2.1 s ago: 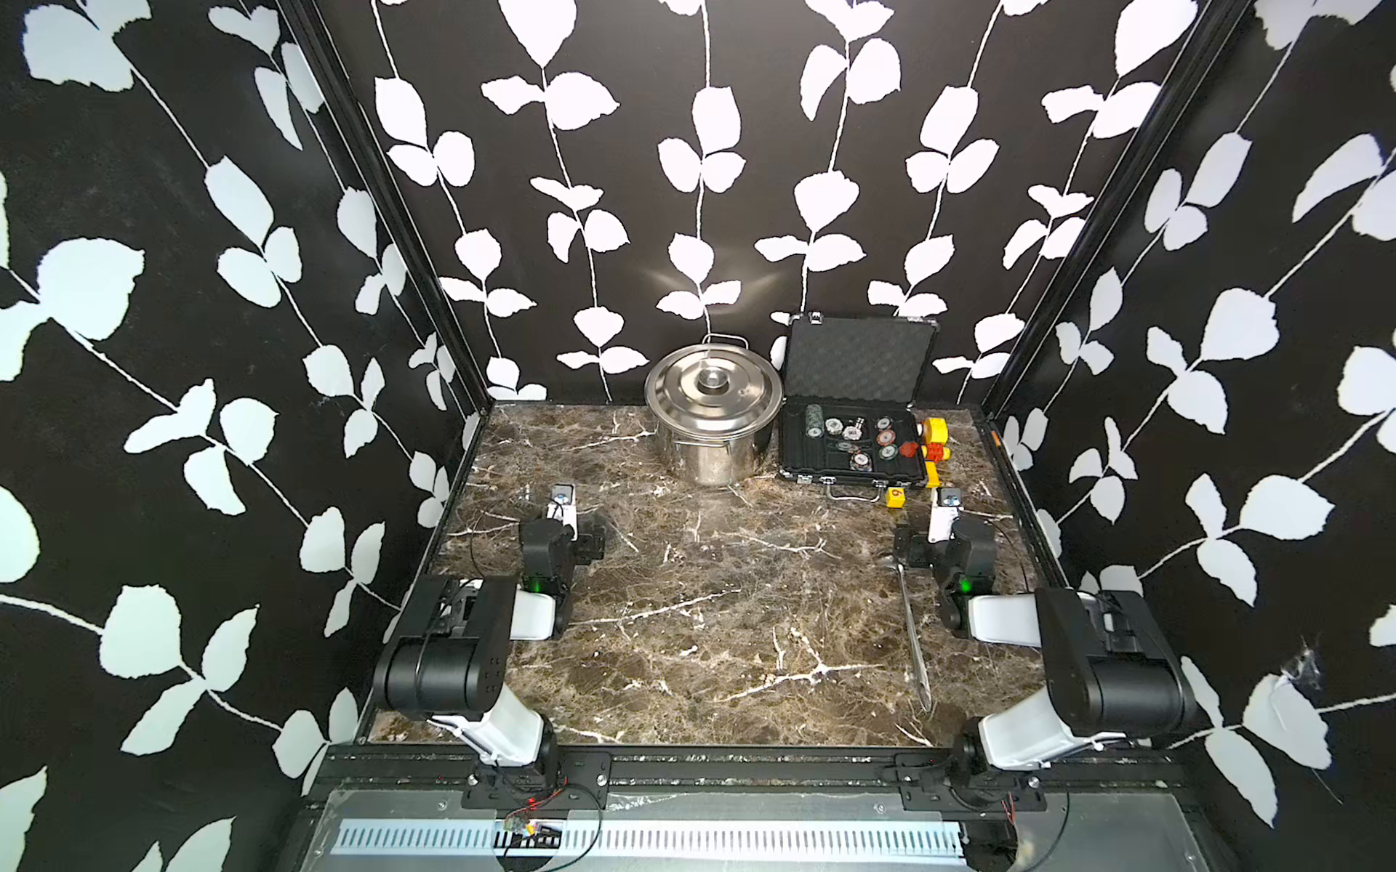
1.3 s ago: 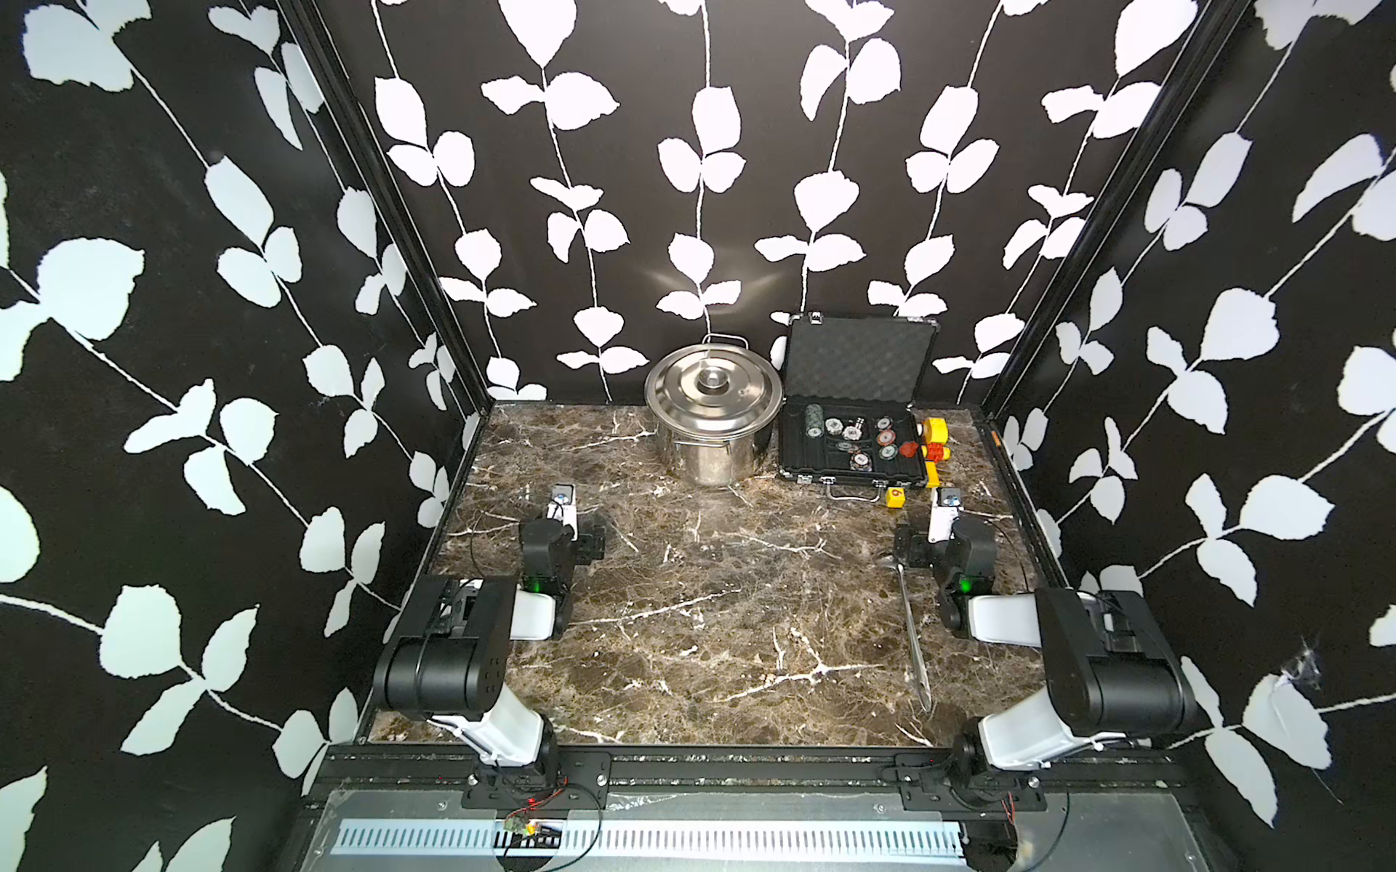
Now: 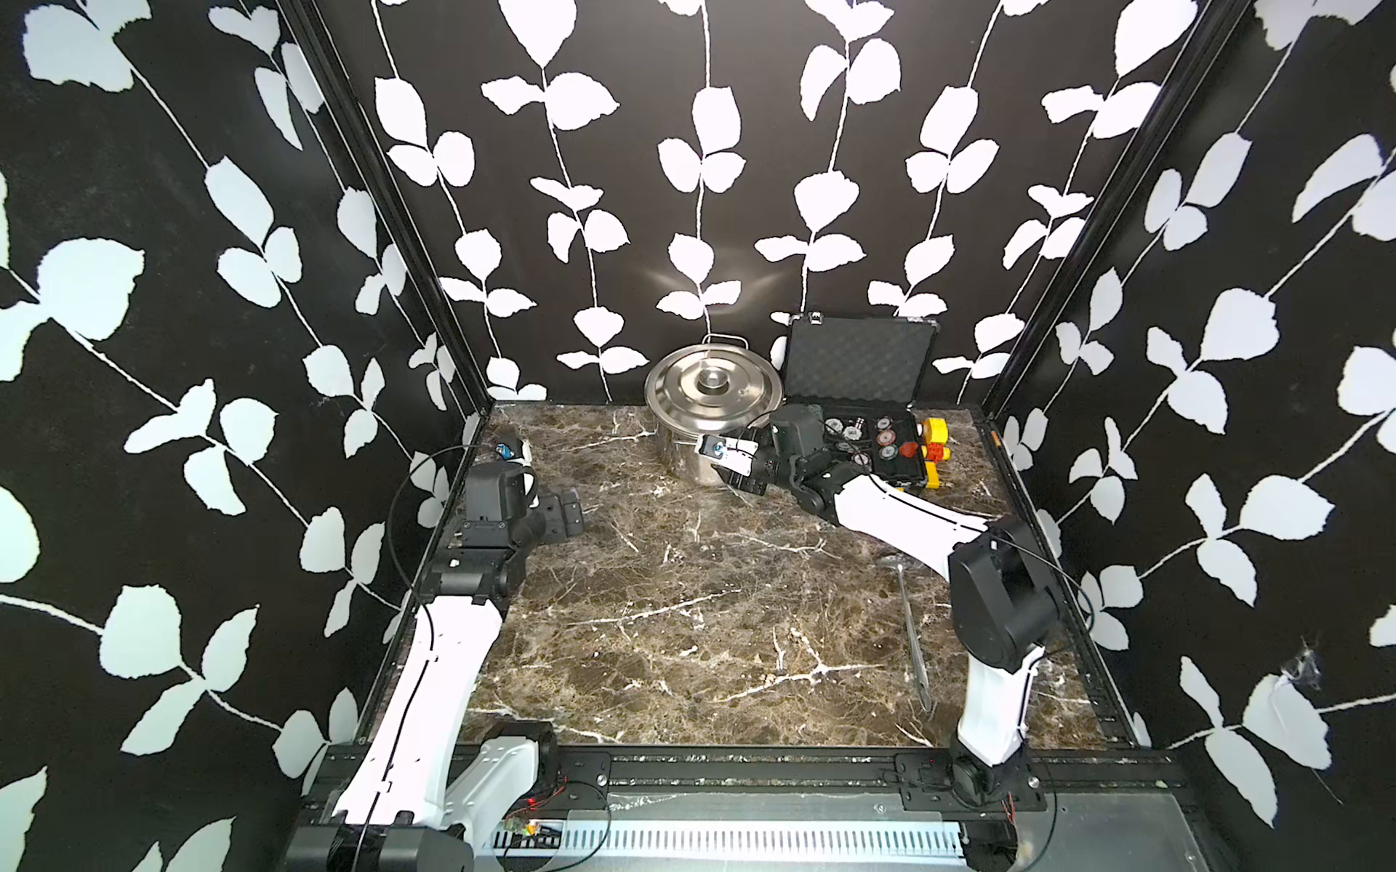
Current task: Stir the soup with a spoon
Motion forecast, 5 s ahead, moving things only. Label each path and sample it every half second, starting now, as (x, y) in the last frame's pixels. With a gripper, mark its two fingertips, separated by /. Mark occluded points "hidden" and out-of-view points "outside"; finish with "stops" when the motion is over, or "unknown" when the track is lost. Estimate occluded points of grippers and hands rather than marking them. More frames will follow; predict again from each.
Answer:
steel pot: (713, 416) (713, 416) (713, 416) (712, 426) (709, 451) (728, 523) (753, 558) stops
steel pot lid: (713, 388) (713, 388) (713, 388) (712, 401) (709, 432) (728, 504) (753, 547) stops
robot's left gripper: (515, 507)/(574, 497) (512, 508)/(572, 500) (509, 510)/(570, 502) (508, 510)/(569, 502) (505, 511)/(566, 502) (506, 495)/(569, 490) (543, 489)/(602, 490) (654, 488)/(708, 510) (738, 512)/(787, 542) (740, 524)/(784, 552) (741, 528)/(773, 550)
robot's right gripper: (712, 466)/(720, 440) (707, 452)/(710, 435) (708, 445)/(708, 442) (705, 449)/(706, 446) (709, 498)/(709, 495) (747, 585)/(747, 582) (772, 641)/(772, 635) (795, 677)/(792, 622) (862, 525)/(911, 502) (867, 529)/(915, 520) (867, 531)/(913, 524)

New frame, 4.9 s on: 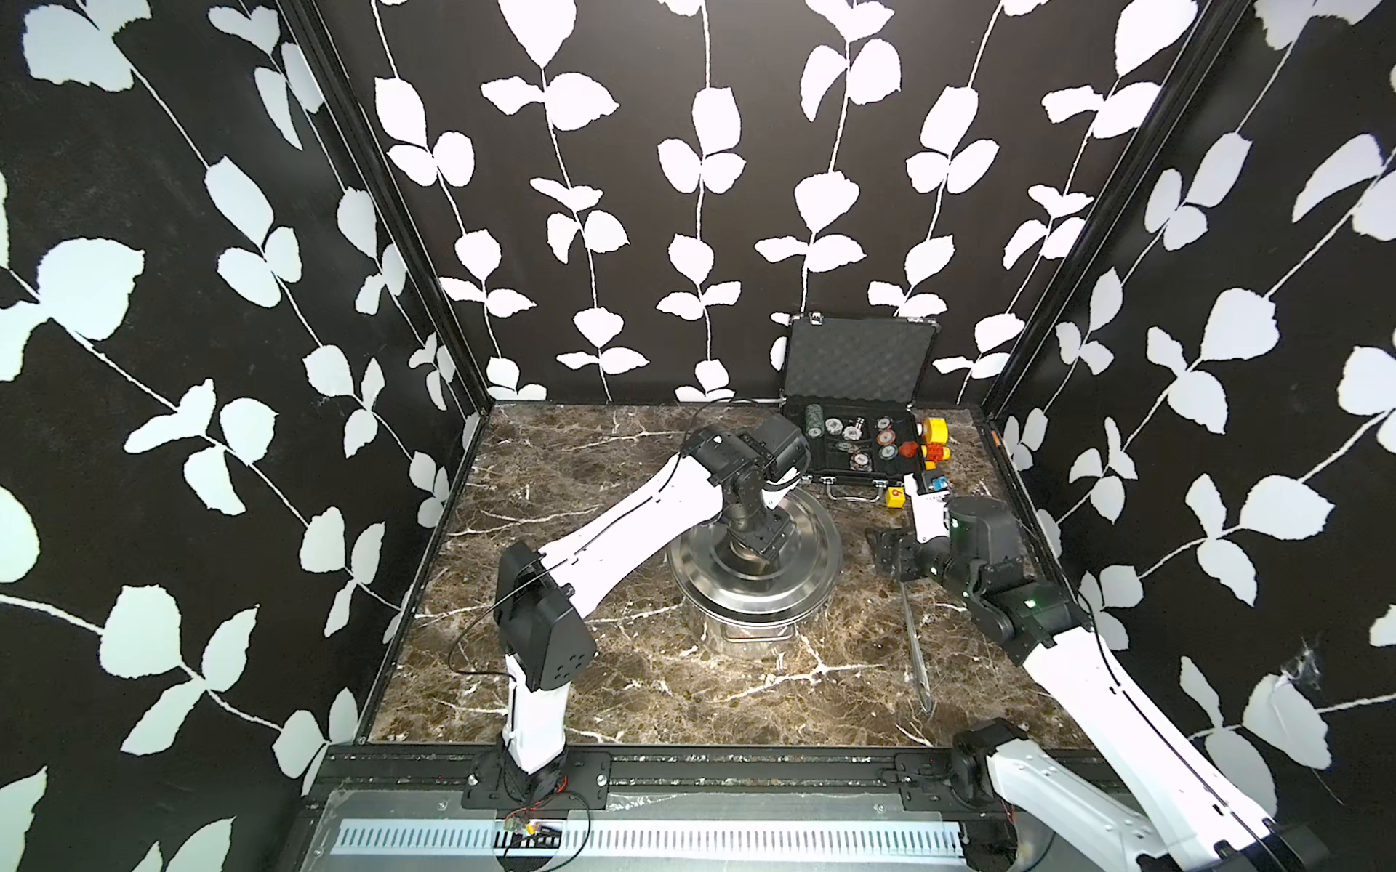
steel pot lid: (755, 547) (755, 547) (747, 538) (678, 503) (521, 505) (521, 532) (517, 541) stops
robot's left gripper: (740, 527)/(776, 551) (741, 528)/(767, 547) (738, 525)/(765, 543) (655, 473)/(687, 484) (502, 507)/(534, 496) (507, 532)/(533, 517) (504, 542)/(528, 527) (495, 543)/(538, 516) (478, 458)/(531, 432) (589, 472)/(637, 483) (644, 486)/(678, 521)
robot's right gripper: (867, 529)/(914, 522) (868, 534)/(913, 528) (869, 530)/(914, 525) (871, 529)/(916, 524) (871, 529)/(916, 524) (870, 532)/(913, 528) (868, 537)/(912, 535) (869, 545)/(913, 546) (885, 586)/(922, 598) (889, 602)/(909, 610) (893, 605)/(897, 606)

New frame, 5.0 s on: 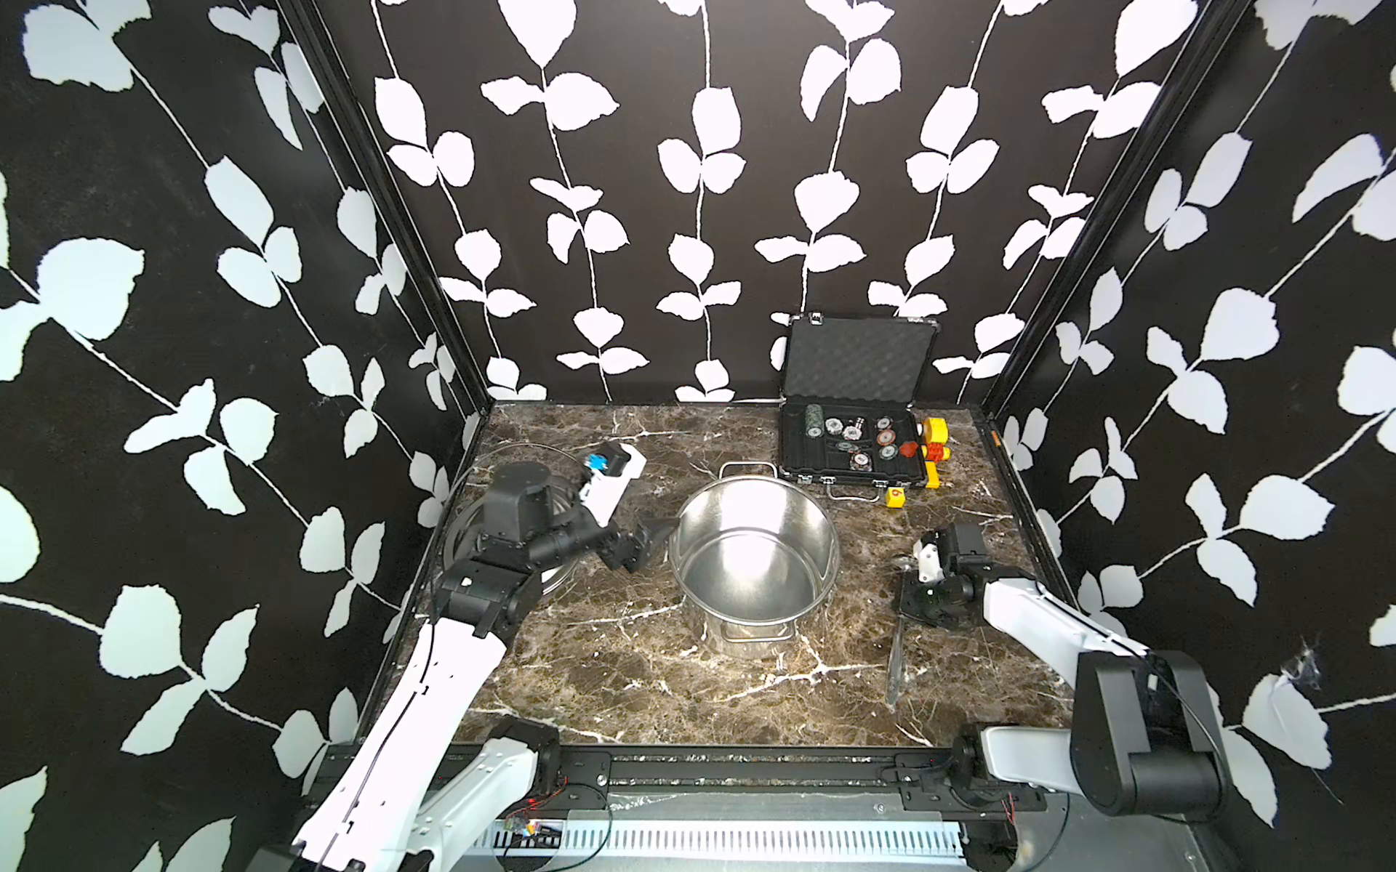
metal ladle: (901, 623) (903, 599) (862, 556) (843, 560) (838, 565) (821, 558) (754, 552) (744, 576) (709, 561) (713, 521) (774, 517)
robot's left gripper: (644, 486)/(678, 521) (769, 552)/(773, 607) (863, 620)/(847, 657) (881, 640)/(874, 656) (870, 633)/(867, 640) (869, 611)/(869, 611) (809, 519)/(809, 519) (786, 526)/(786, 526) (730, 508)/(730, 508) (743, 457)/(743, 457) (817, 460)/(817, 460)
robot's right gripper: (893, 605)/(897, 606) (895, 583)/(896, 583) (849, 533)/(849, 533) (826, 536)/(826, 537) (824, 537)/(824, 537) (826, 532)/(833, 551) (861, 539)/(885, 542) (870, 527)/(916, 533) stops

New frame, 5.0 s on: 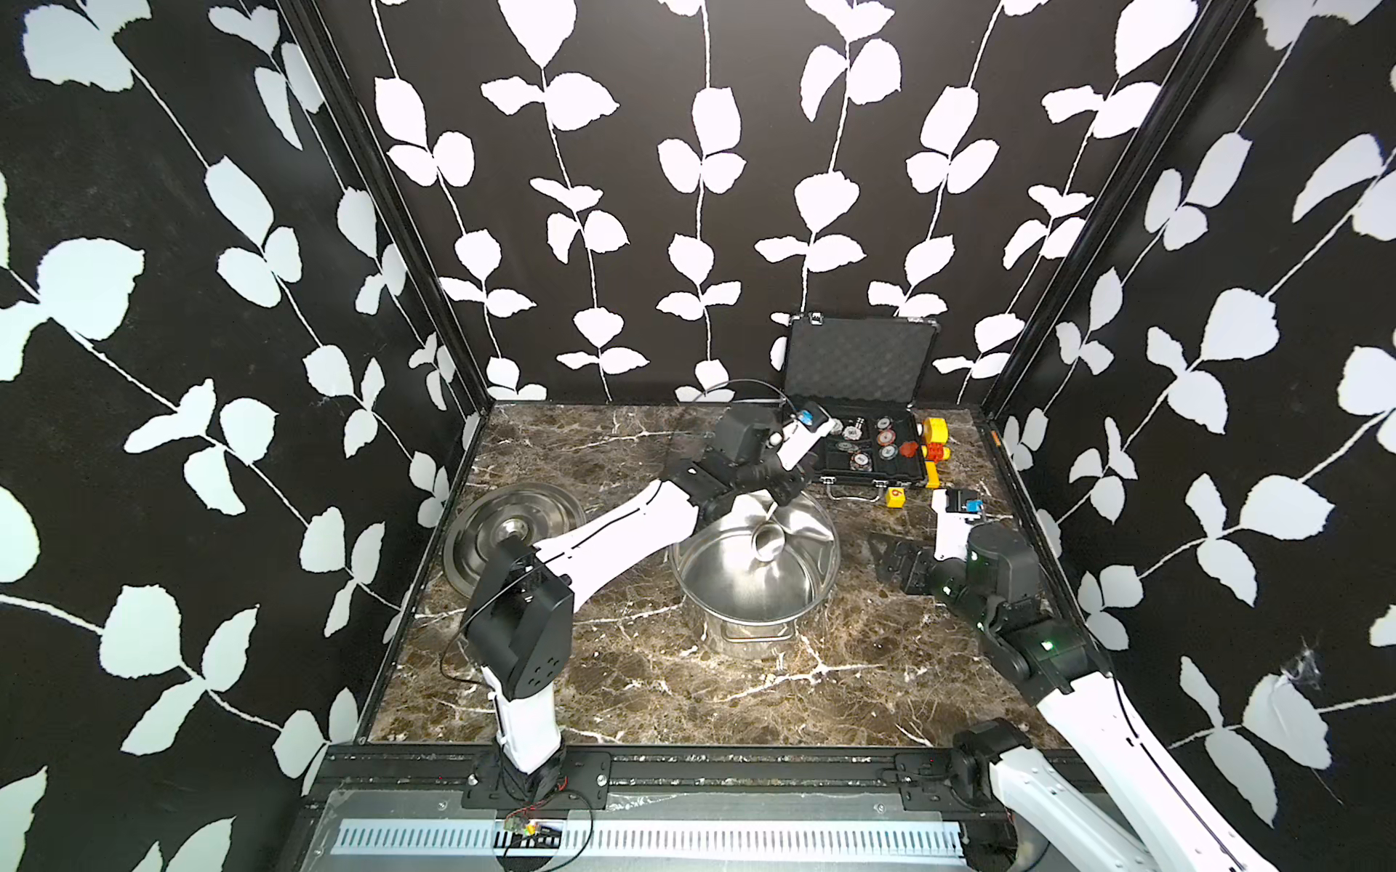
metal ladle: (774, 517) (800, 567) (731, 585) (705, 550) (746, 518) (797, 554) (776, 586) (725, 576) (716, 535) (771, 528) (783, 553)
robot's left gripper: (817, 460)/(817, 460) (857, 531)/(857, 532) (778, 557)/(779, 557) (724, 489)/(725, 489) (771, 455)/(771, 455) (860, 511)/(860, 511) (833, 568)/(833, 568) (749, 533)/(749, 533) (735, 476)/(735, 476) (801, 458)/(801, 458) (867, 533)/(867, 533)

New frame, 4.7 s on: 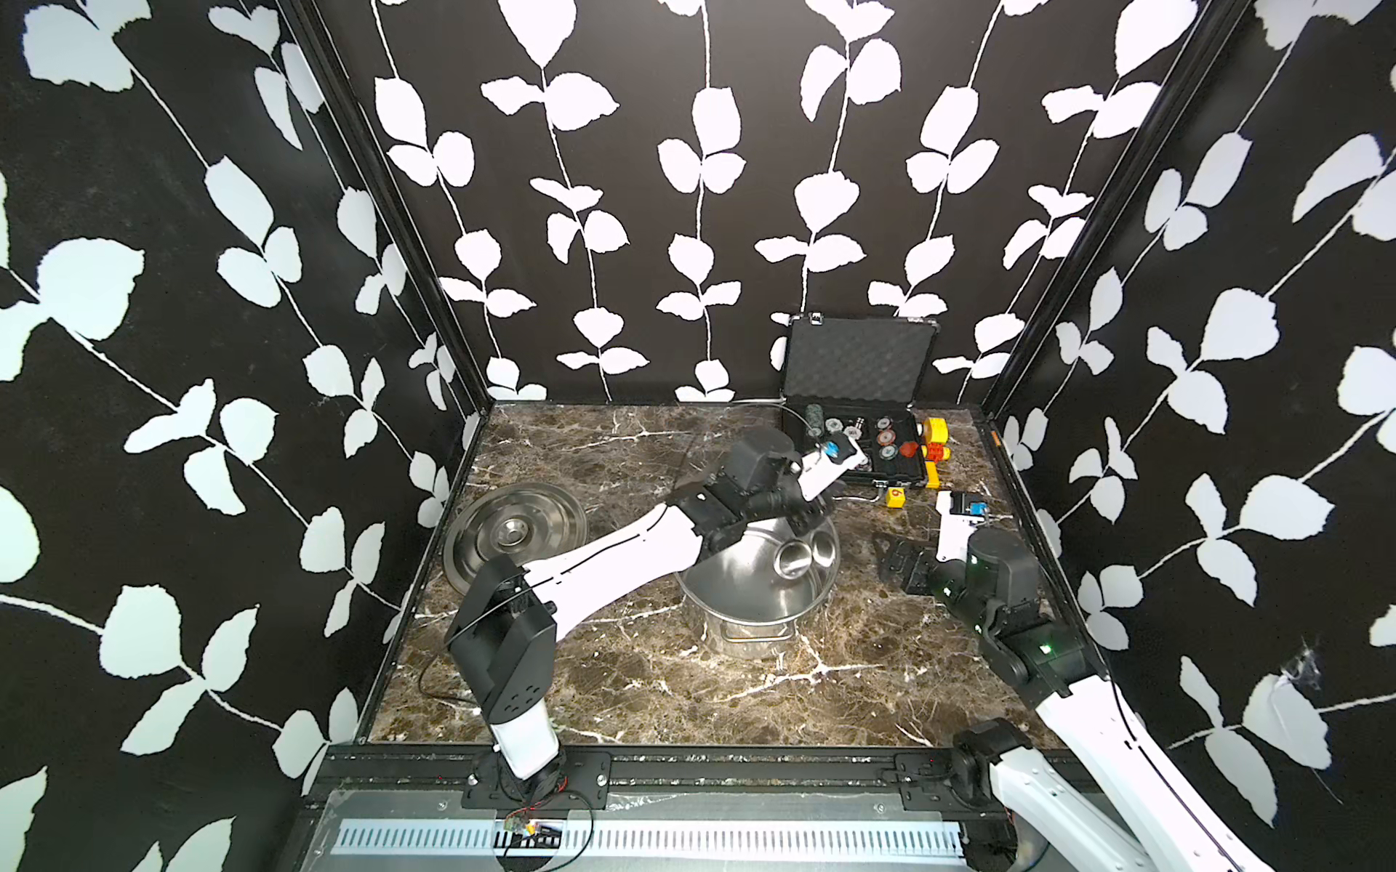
metal ladle: (800, 536) (772, 565) (744, 593) (726, 553) (737, 510) (750, 546) (763, 581) (740, 576) (712, 542) (764, 526) (792, 562)
robot's left gripper: (842, 486)/(842, 487) (854, 558)/(854, 558) (779, 556)/(779, 556) (721, 496)/(721, 496) (766, 449)/(766, 449) (862, 510)/(862, 510) (837, 575)/(837, 575) (758, 539)/(758, 539) (739, 482)/(739, 482) (796, 462)/(796, 462) (854, 528)/(854, 528)

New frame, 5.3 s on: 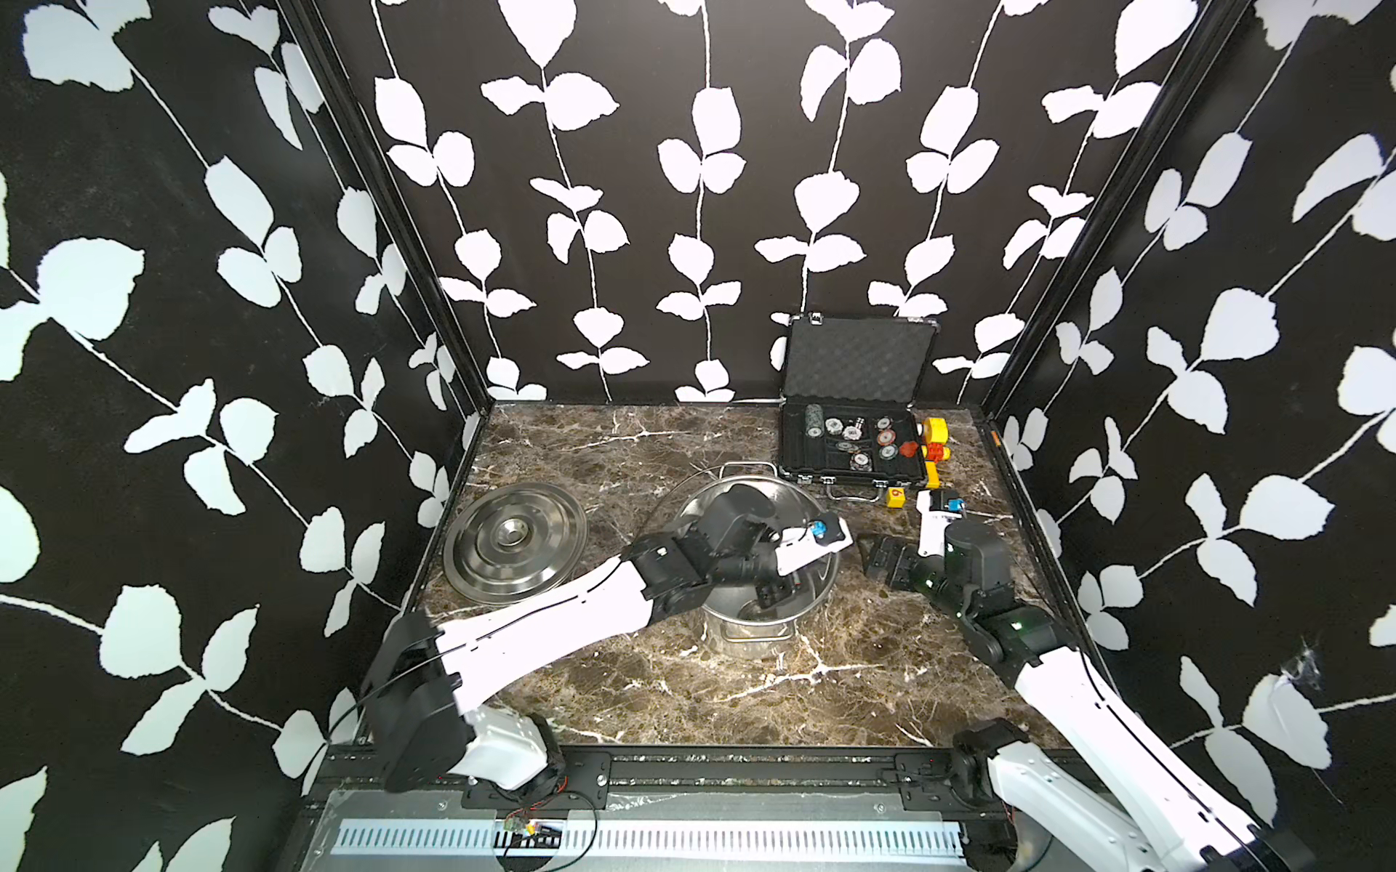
metal ladle: (779, 591) (753, 559) (727, 527) (774, 536) (797, 577) (739, 587) (708, 563) (727, 556) (762, 571) (796, 586) (733, 589)
robot's left gripper: (822, 563)/(822, 563) (730, 517)/(730, 517) (737, 465)/(737, 465) (808, 471)/(808, 471) (854, 544)/(854, 544) (795, 576)/(795, 577) (724, 513)/(724, 513) (768, 462)/(768, 462) (852, 498)/(852, 498) (850, 557)/(850, 557) (773, 547)/(773, 548)

